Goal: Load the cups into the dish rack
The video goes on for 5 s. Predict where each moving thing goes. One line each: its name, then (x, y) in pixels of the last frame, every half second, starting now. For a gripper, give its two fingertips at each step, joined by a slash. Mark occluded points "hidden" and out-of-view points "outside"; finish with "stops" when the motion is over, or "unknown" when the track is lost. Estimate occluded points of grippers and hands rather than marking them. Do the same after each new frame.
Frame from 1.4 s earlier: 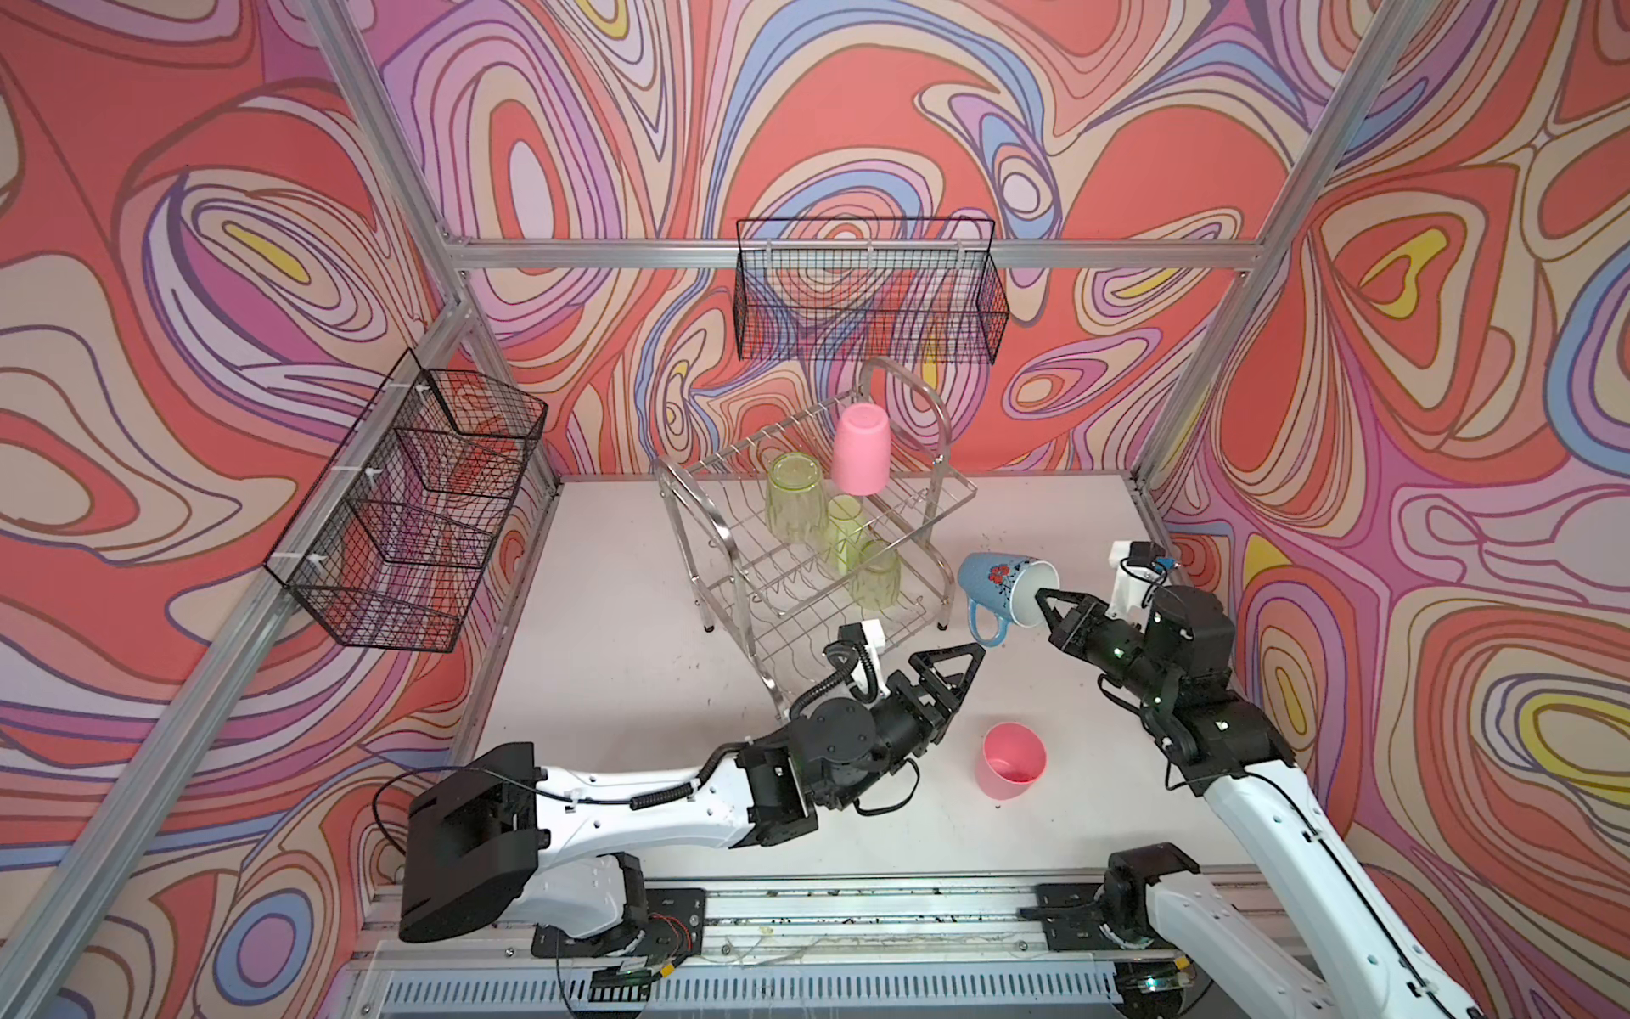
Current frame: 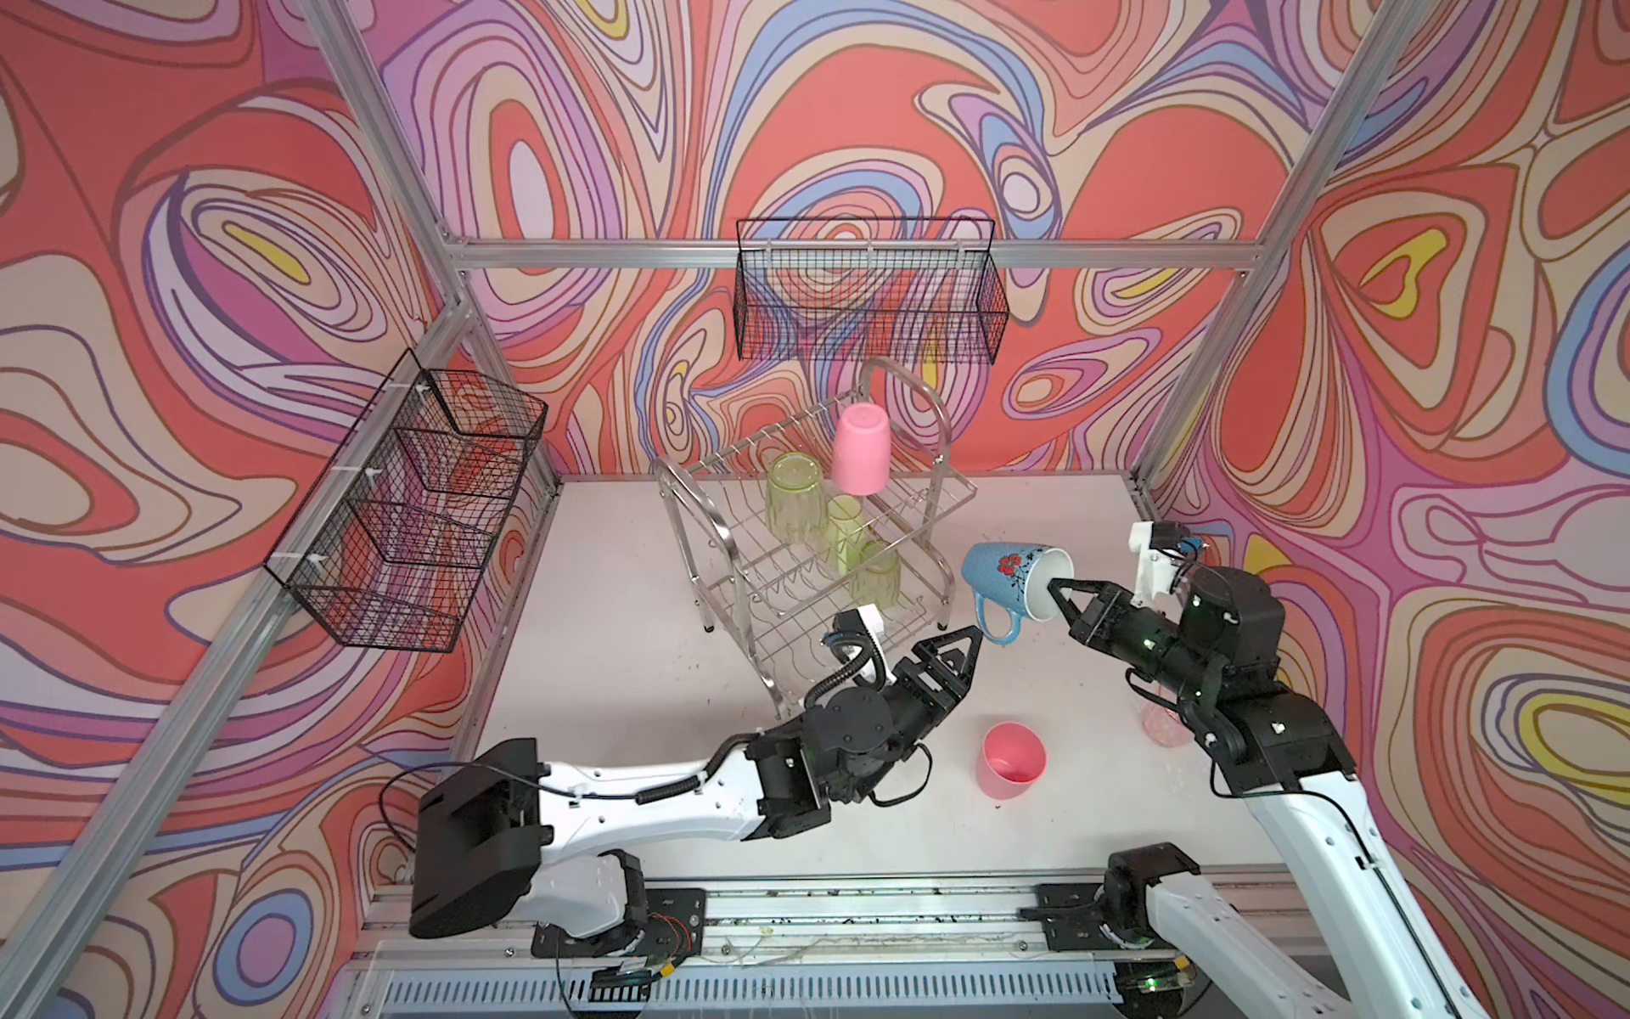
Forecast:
blue patterned mug: (1014, 583) (1003, 609) (992, 634) (981, 660) (945, 686) (929, 700) stops
robot's left gripper: (962, 651)/(979, 630) (918, 634)/(966, 637) (881, 642)/(927, 656) (859, 668)/(905, 684) (847, 677)/(893, 693) (842, 686)/(888, 702) (841, 688)/(889, 704) (844, 695)/(892, 712) (866, 699)/(910, 710) (878, 681)/(911, 685) (882, 683)/(905, 686)
robot's right gripper: (1053, 583)/(1054, 584) (1058, 614)/(1060, 615) (1048, 627)/(1050, 628) (1007, 649)/(1008, 649) (966, 675)/(967, 675) (951, 685)/(953, 685) (938, 684)/(949, 682) (925, 659)/(953, 656) (949, 663)/(978, 662) (972, 675)/(999, 678) (978, 670)/(1004, 674)

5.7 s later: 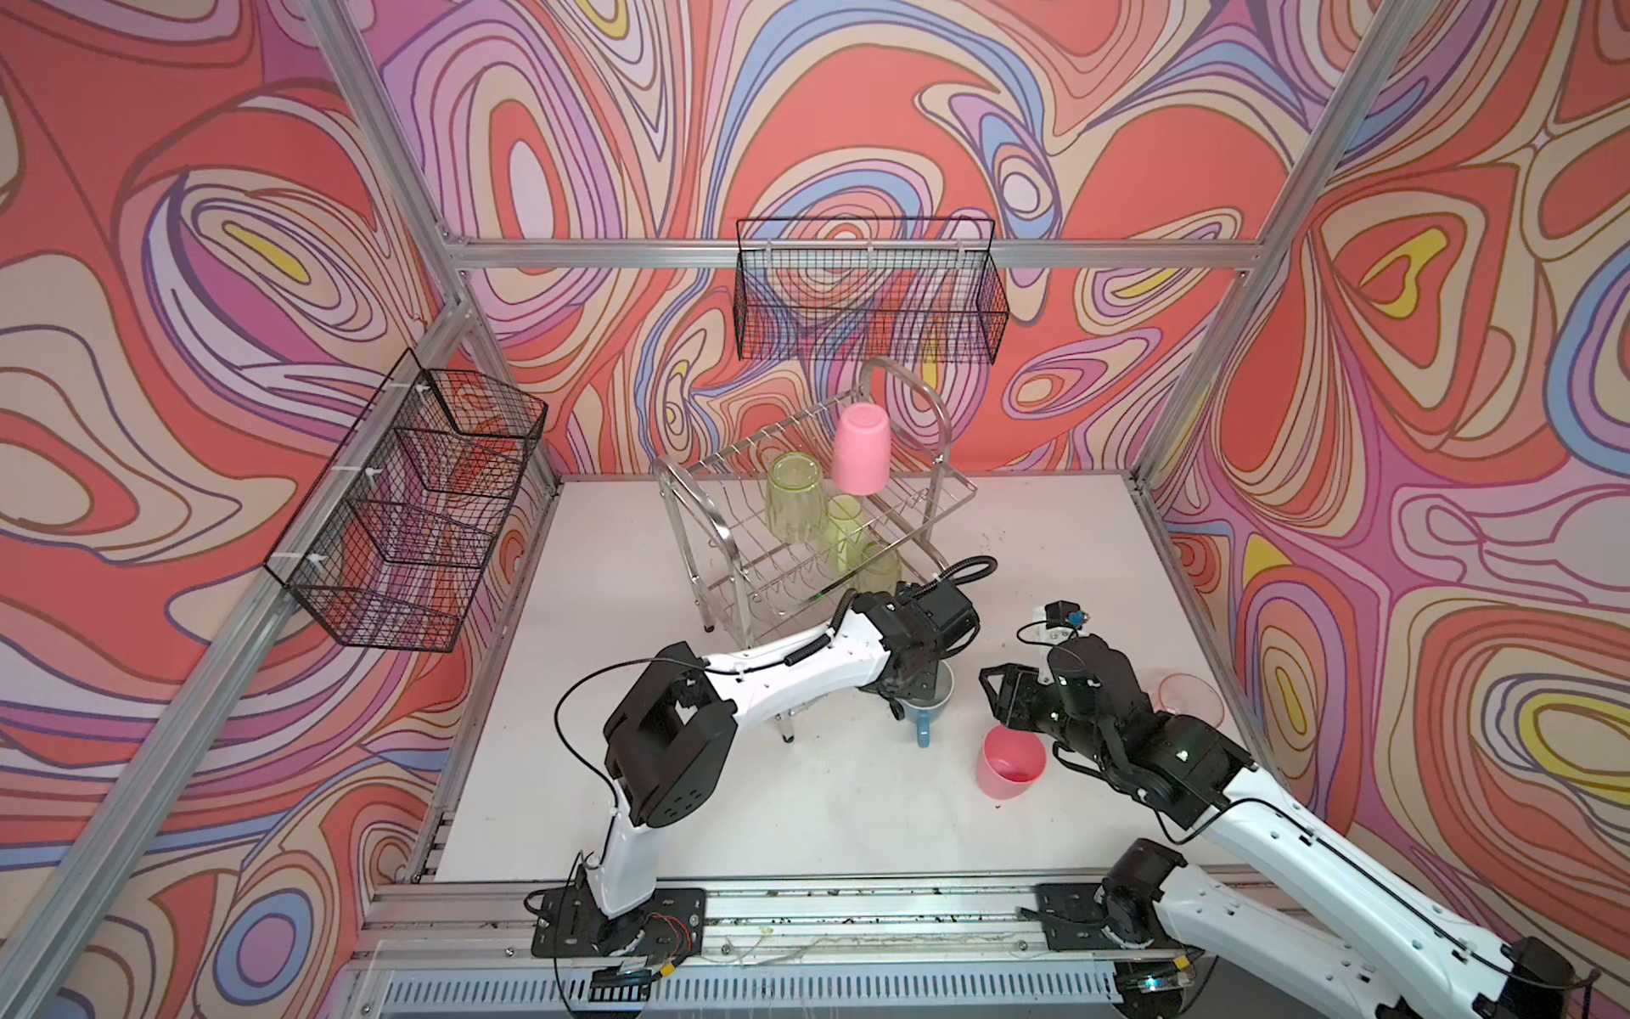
blue patterned mug: (922, 693) (929, 702) (946, 683) (983, 632) (1009, 588) (1029, 543) (1040, 507) (1045, 485) (1047, 473) (1054, 475) (1066, 480)
robot's left gripper: (894, 678)/(898, 679) (900, 680)/(904, 681) (918, 661)/(923, 663) (952, 609)/(956, 610) (977, 574)/(982, 575) (999, 530)/(1003, 530) (1007, 499)/(1011, 498) (1014, 489)/(1018, 487) (1017, 481)/(1020, 478) (1016, 481)/(1020, 479) (1035, 493)/(1040, 491)
robot's right gripper: (982, 674)/(1008, 678) (995, 670)/(1022, 676) (1011, 647)/(1040, 656) (1025, 589)/(1056, 602) (1112, 525)/(1127, 553) (1092, 536)/(1089, 564) (1098, 538)/(1085, 564) (1117, 515)/(1097, 536) (1119, 503)/(1098, 523) (1119, 489)/(1101, 512) (1122, 489)/(1106, 509)

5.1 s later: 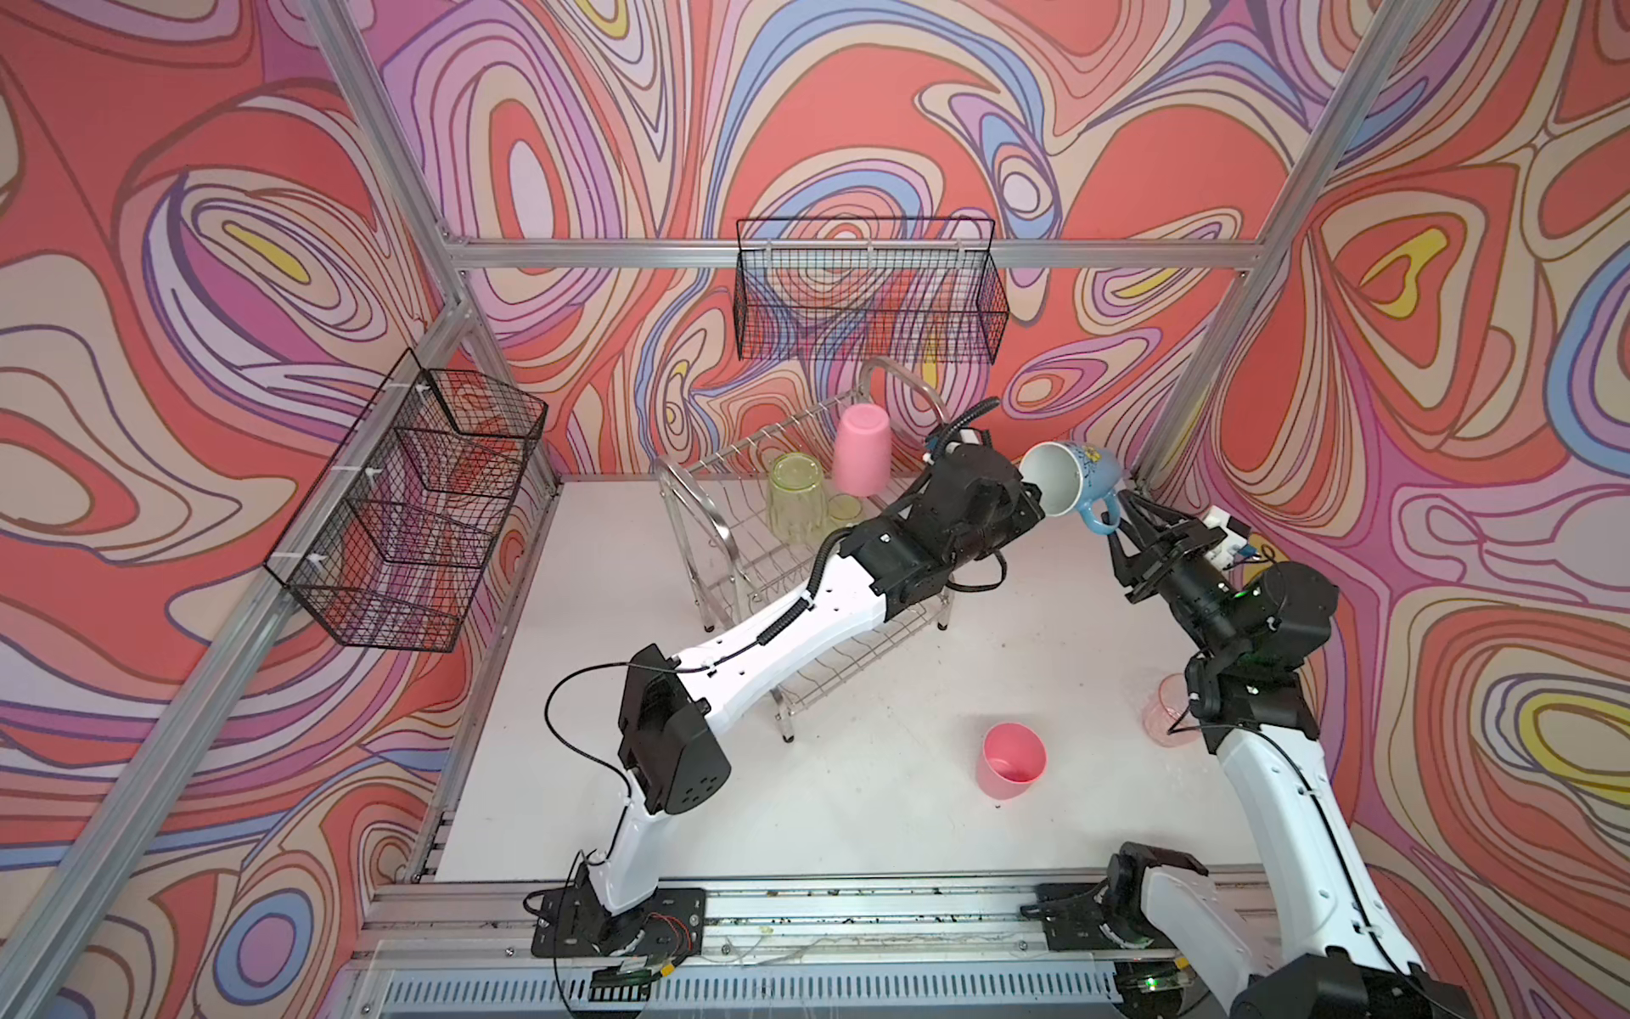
blue patterned mug: (1070, 481) (1071, 480) (1070, 479) (1070, 479) (1070, 478) (1077, 472) (1097, 470) (1109, 491) (1089, 532) (1034, 575) (955, 609)
robot's left gripper: (1036, 493)/(1040, 490) (1038, 493)/(1041, 490) (1038, 493)/(1041, 491) (1039, 495)/(1042, 492) (1040, 494)/(1043, 492) (1036, 499)/(1055, 486) (1024, 487)/(1063, 466) (962, 499)/(1019, 488) (912, 500)/(977, 515) (870, 494)/(936, 517) (828, 492)/(894, 513)
robot's right gripper: (1122, 492)/(1107, 510) (1114, 496)/(1101, 512) (1099, 501)/(1088, 515) (1095, 497)/(1087, 507) (1095, 495)/(1090, 501) (1097, 495)/(1093, 500) (1117, 485)/(1115, 490) (1124, 513)/(1125, 517) (1105, 557)/(1108, 559) (1052, 595)/(1056, 597) (971, 625)/(976, 625)

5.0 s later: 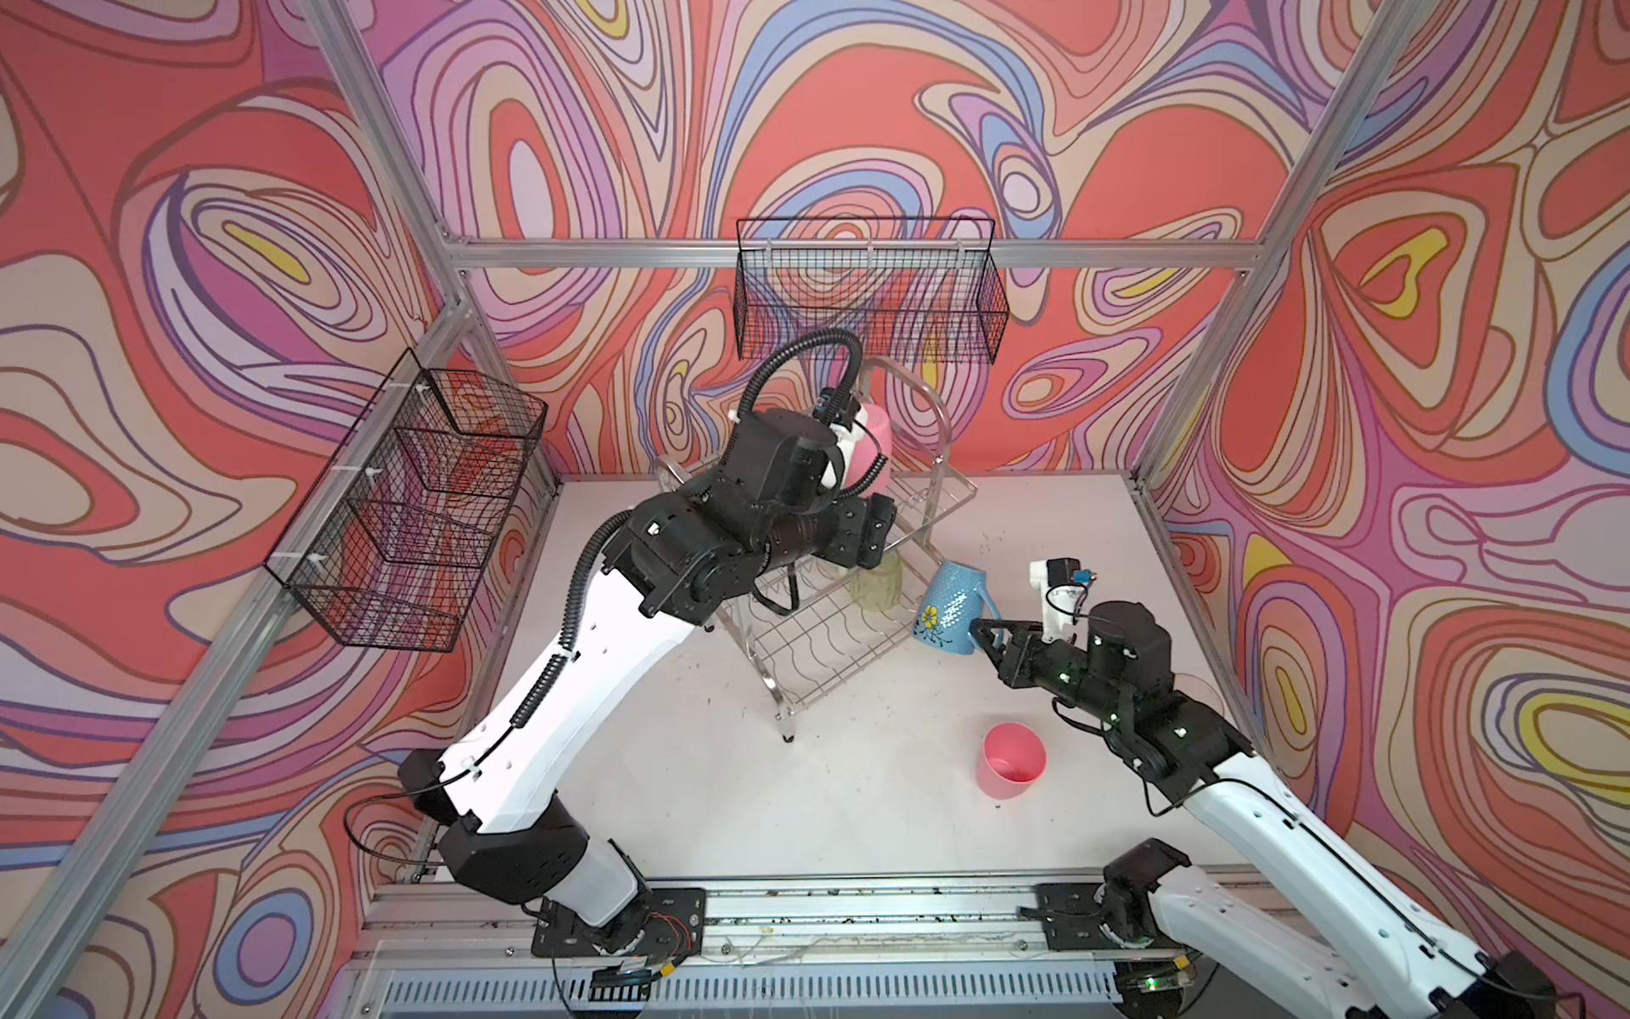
blue patterned mug: (955, 609) (884, 629) (861, 645) (825, 637) (800, 616) (796, 596) (792, 576) stops
robot's left gripper: (828, 492)/(894, 513) (790, 484)/(855, 505) (781, 495)/(845, 518) (773, 496)/(837, 520) (761, 490)/(824, 515) (756, 495)/(818, 520) (756, 493)/(816, 517) (747, 485)/(805, 505) (736, 481)/(793, 499) (709, 476)/(769, 489) (671, 476)/(731, 479)
robot's right gripper: (971, 625)/(976, 625) (903, 647)/(908, 645) (877, 664)/(882, 661) (837, 655)/(842, 651) (806, 632)/(812, 629) (809, 600)/(815, 598) (804, 583)/(810, 581) (795, 584)/(801, 582) (785, 584)/(809, 575) (779, 588)/(820, 574) (773, 603)/(818, 585)

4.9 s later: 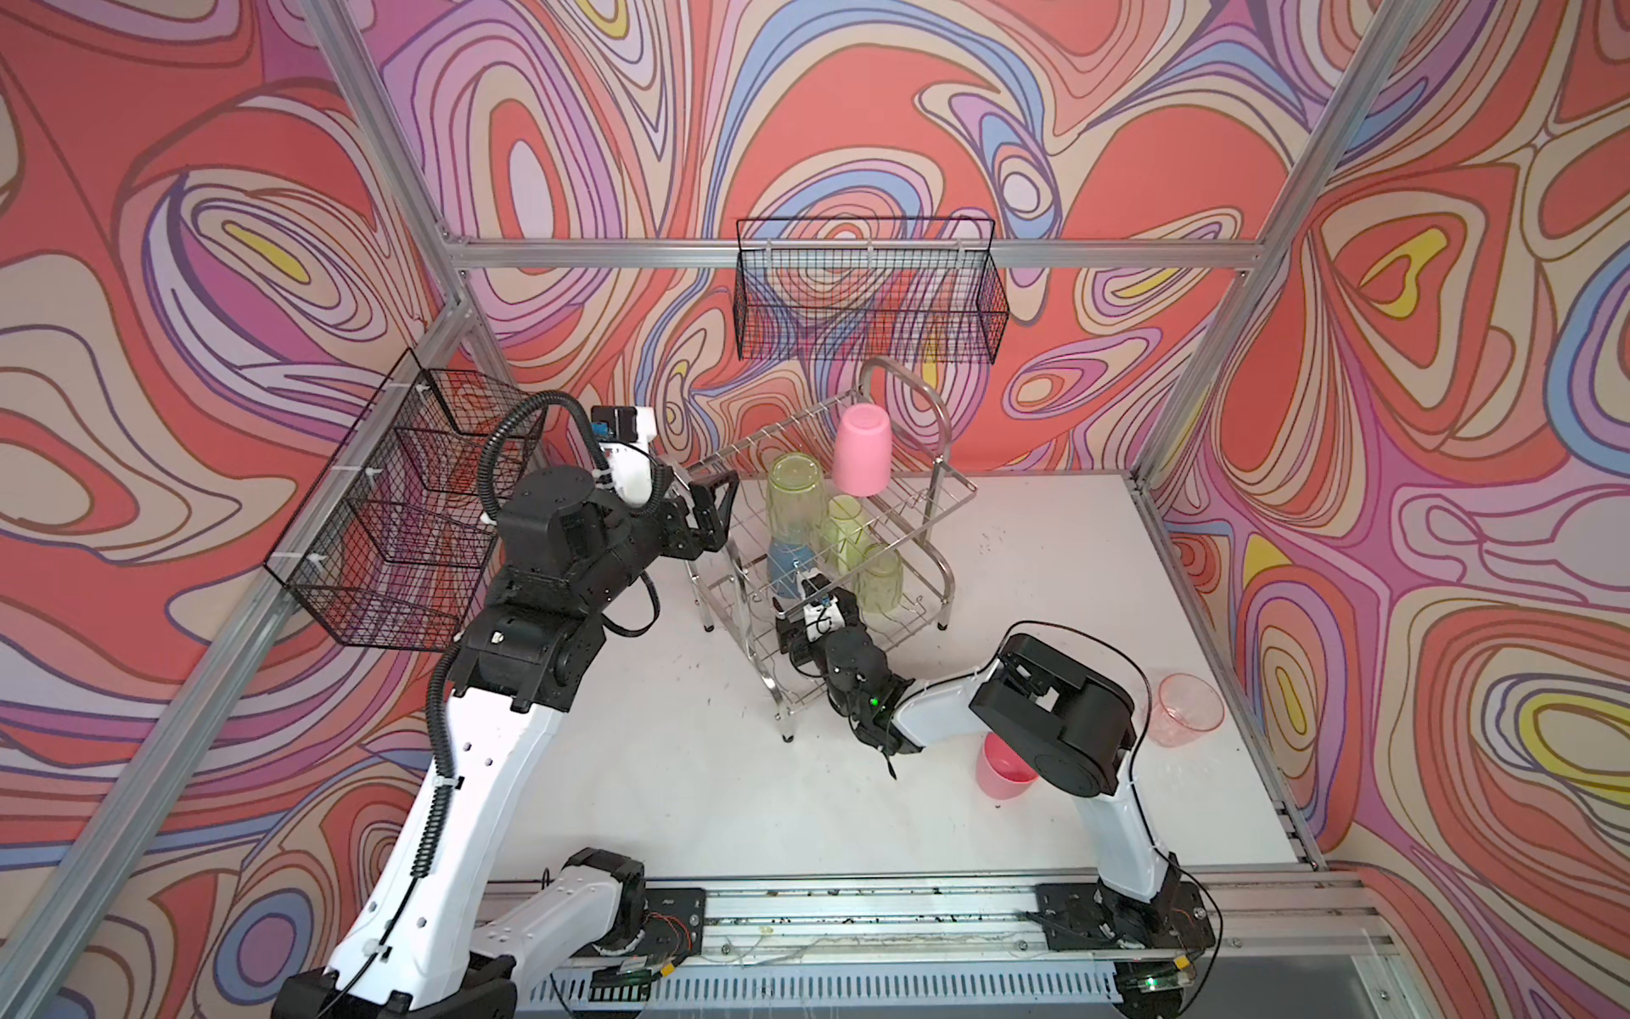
blue patterned mug: (792, 571) (792, 571) (792, 569) (794, 566) (795, 566) (795, 566) (795, 566) (795, 553) (792, 535) stops
chrome dish rack: (815, 545) (815, 545) (815, 545) (819, 543) (819, 543) (818, 544) (818, 545) (818, 532) (807, 520) stops
green glass: (795, 497) (795, 497) (795, 497) (799, 495) (798, 494) (796, 494) (795, 494) (792, 481) (777, 464) stops
robot's left gripper: (676, 472)/(736, 477) (670, 481)/(725, 476) (662, 481)/(714, 464) (663, 468)/(706, 442) (662, 443)/(703, 416) (654, 468)/(695, 437) (673, 479)/(709, 447) (682, 442)/(718, 409) (673, 407)/(707, 374) (664, 406)/(698, 374) (638, 451)/(682, 422)
robot's right gripper: (773, 600)/(818, 583) (771, 611)/(816, 589) (771, 635)/(815, 606) (781, 672)/(824, 638) (791, 677)/(833, 644) (794, 685)/(835, 652) (800, 688)/(841, 654) (803, 688)/(844, 655) (811, 692)/(852, 658) (826, 698)/(869, 666) (851, 693)/(898, 666)

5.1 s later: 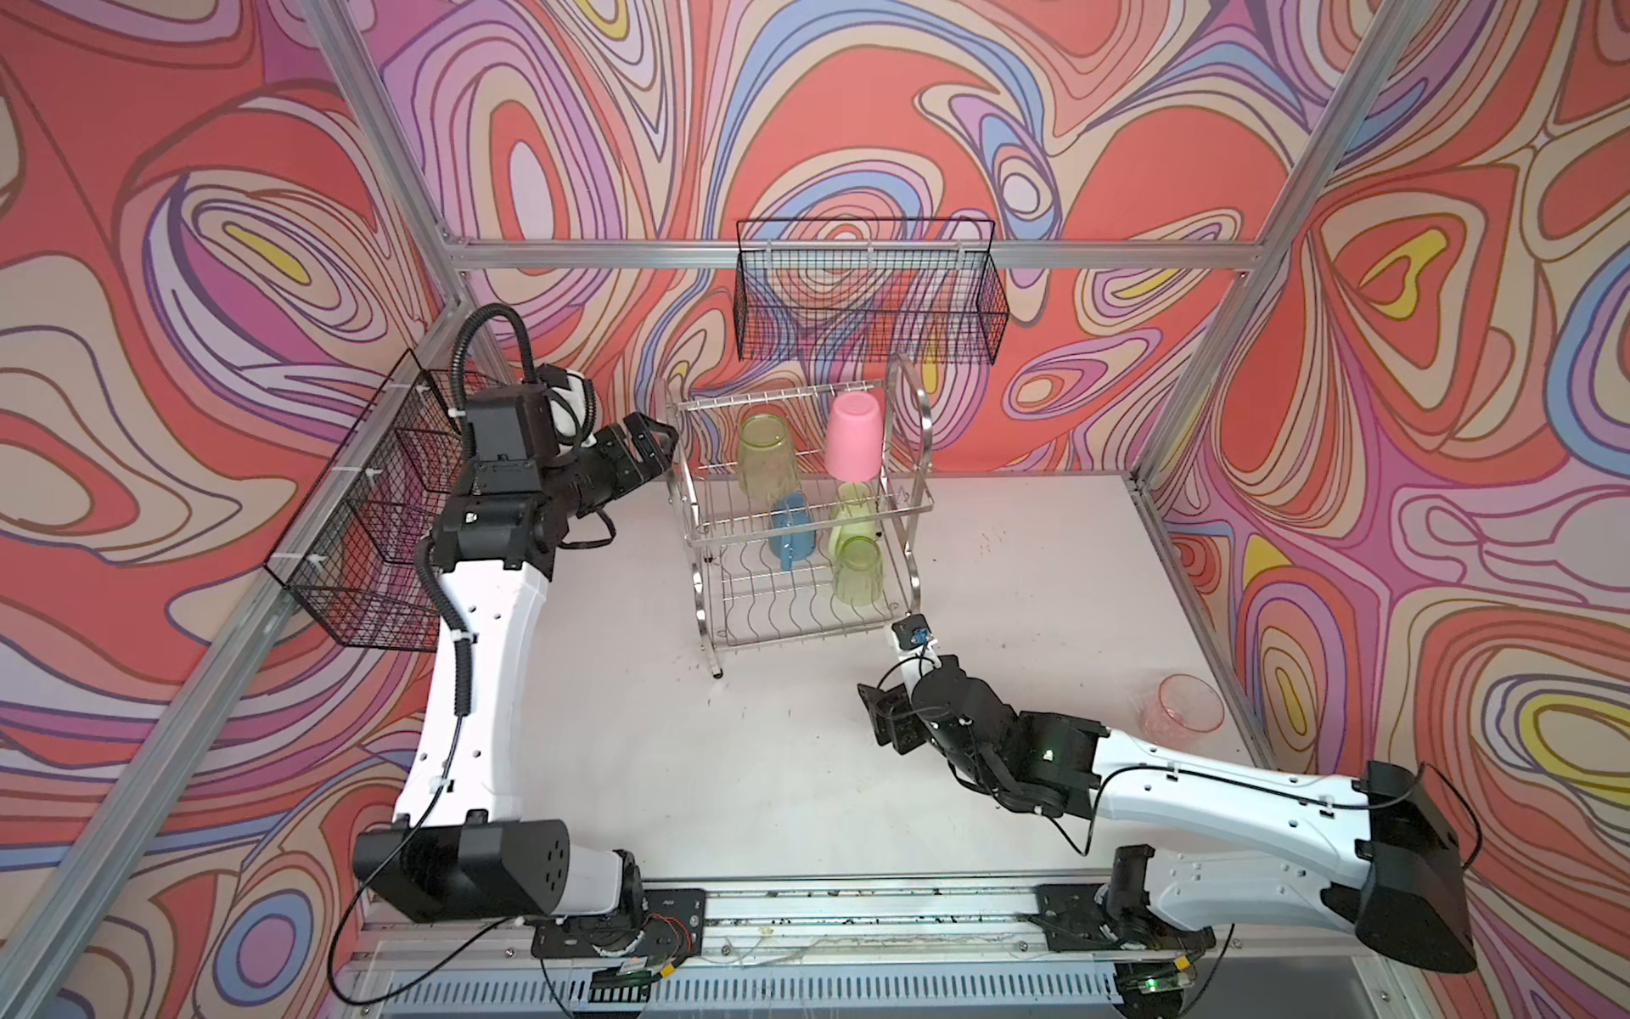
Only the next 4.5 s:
pink plastic cup: hidden (1011, 759) (1011, 759) (1011, 759) (1007, 759) (992, 753) (961, 736) (913, 710) (877, 688) (848, 667)
robot's left gripper: (628, 461)/(674, 433) (641, 514)/(697, 503) (694, 565)/(749, 579) (706, 610)/(758, 625) (702, 629)/(753, 643) (714, 661)/(761, 666) (716, 692)/(761, 683) (726, 717)/(764, 689) (730, 716)/(755, 672) (742, 707)/(752, 651)
robot's right gripper: (860, 687)/(909, 664) (925, 682)/(978, 678) (954, 726)/(1002, 725) (961, 749)/(993, 749) (964, 755)/(983, 755) (970, 752)/(970, 752) (942, 730)/(942, 730) (896, 702)/(896, 702) (873, 692)/(873, 692) (842, 671)/(842, 671)

